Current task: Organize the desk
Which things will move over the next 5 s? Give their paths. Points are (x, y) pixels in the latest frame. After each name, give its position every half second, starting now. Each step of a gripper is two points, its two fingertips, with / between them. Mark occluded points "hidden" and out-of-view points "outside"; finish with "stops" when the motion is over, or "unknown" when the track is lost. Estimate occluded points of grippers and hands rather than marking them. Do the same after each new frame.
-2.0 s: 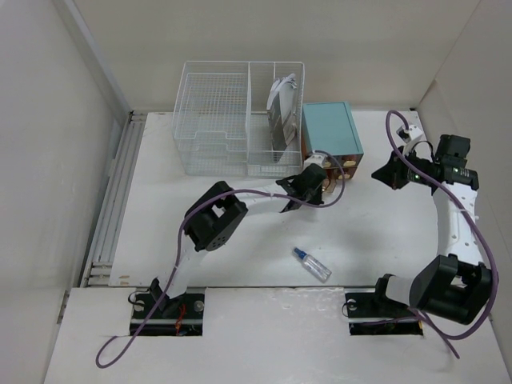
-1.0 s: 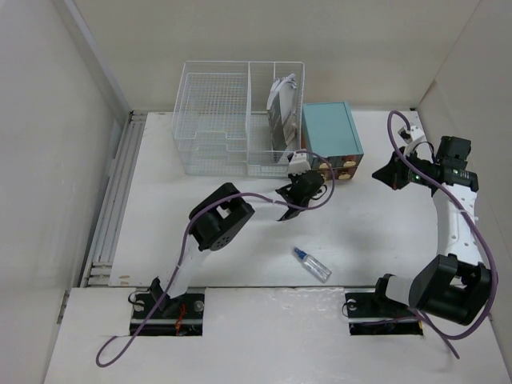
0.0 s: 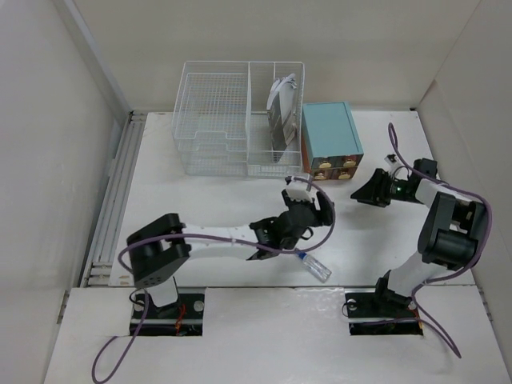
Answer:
clear drawer with gold knob: (342, 163) (342, 163) (342, 163) (342, 163) (344, 176) (346, 186) stops
robot's left gripper: (311, 200)/(331, 202) (286, 225)/(310, 229) (281, 235)/(306, 238) (280, 243)/(304, 245) (279, 252)/(304, 255) (288, 256)/(315, 261) (291, 255)/(320, 259) (281, 252)/(308, 251) (229, 261)/(255, 258) (206, 228)/(230, 219) (191, 173)/(219, 161)
robot's right gripper: (351, 195)/(357, 199) (337, 179)/(344, 185) (337, 174)/(345, 181) (338, 173)/(342, 178) (342, 188)/(347, 192) (343, 203)/(349, 207) (338, 210)/(346, 215) (327, 195)/(329, 193) (316, 225)/(320, 207) (317, 253)/(316, 233) (307, 258)/(308, 240)

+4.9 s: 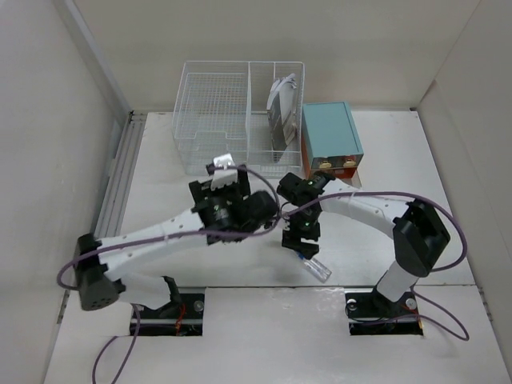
clear spray bottle with blue cap: (314, 265) (314, 265) (314, 265) (314, 265) (316, 264) (318, 262) (315, 260) (310, 188) (337, 179) (344, 180) (344, 182)
robot's left gripper: (199, 183)/(229, 173) (168, 147)/(198, 130) (166, 145)/(197, 134) (164, 151)/(194, 141) (163, 149)/(193, 140) (162, 149)/(191, 140) (160, 149)/(189, 139) (162, 149)/(190, 140) stops
robot's right gripper: (308, 259)/(307, 240) (292, 245)/(298, 229) (293, 247)/(302, 231) (294, 259)/(297, 240) (311, 265)/(314, 246) (313, 267)/(314, 253) (310, 263)/(311, 254) (301, 187)/(306, 178) (334, 173)/(339, 165) (336, 180)/(340, 172) (341, 189)/(348, 178)

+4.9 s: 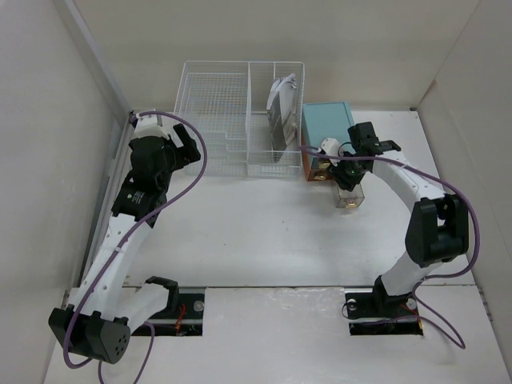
clear spray bottle with blue cap: (344, 182) (342, 181) (343, 183) (345, 191) (347, 194) (347, 193) (345, 187) (343, 181) (342, 174) stops
clear drawer with gold knob: (347, 190) (347, 190) (347, 190) (348, 194) (348, 196) (348, 196) (346, 190) (345, 183) (344, 175) stops
robot's left gripper: (165, 149)/(193, 141) (165, 149)/(193, 141) (167, 151)/(195, 143) (167, 151)/(195, 143) (167, 150)/(195, 143) (167, 150)/(196, 143) (169, 150)/(200, 143) (169, 151)/(200, 144) (170, 151)/(201, 144) (170, 151)/(201, 144) (174, 150)/(205, 145)
robot's right gripper: (341, 188)/(347, 178) (347, 178)/(347, 178) (343, 187)/(343, 187) (350, 199)/(350, 199) (352, 198)/(352, 198) (356, 212)/(356, 212) (354, 219)/(354, 219) (346, 194)/(346, 194) (360, 183)/(360, 183) (351, 202)/(351, 202) (349, 196)/(349, 196)

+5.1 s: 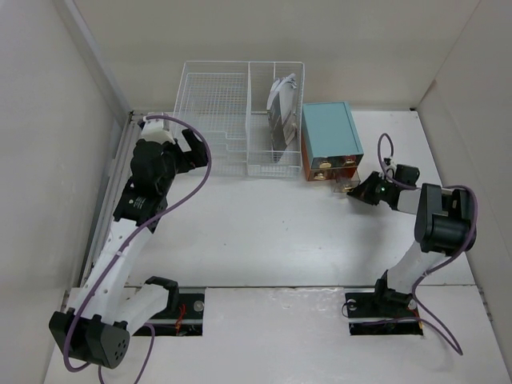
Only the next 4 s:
clear drawer with gold knob: (344, 175) (342, 164) stops
robot's left gripper: (174, 149)/(205, 144) (176, 150)/(206, 146) (180, 151)/(210, 147) (189, 151)/(218, 150) (191, 153)/(219, 152) (191, 153)/(220, 152) (192, 154)/(220, 153) (192, 154)/(220, 153) (196, 153)/(224, 153)
robot's right gripper: (348, 192)/(348, 192) (342, 177)/(342, 177) (350, 182)/(350, 182) (353, 169)/(356, 169) (347, 201)/(347, 201) (343, 185)/(343, 185) (342, 180)/(342, 180) (342, 185)/(342, 185) (358, 185)/(358, 185)

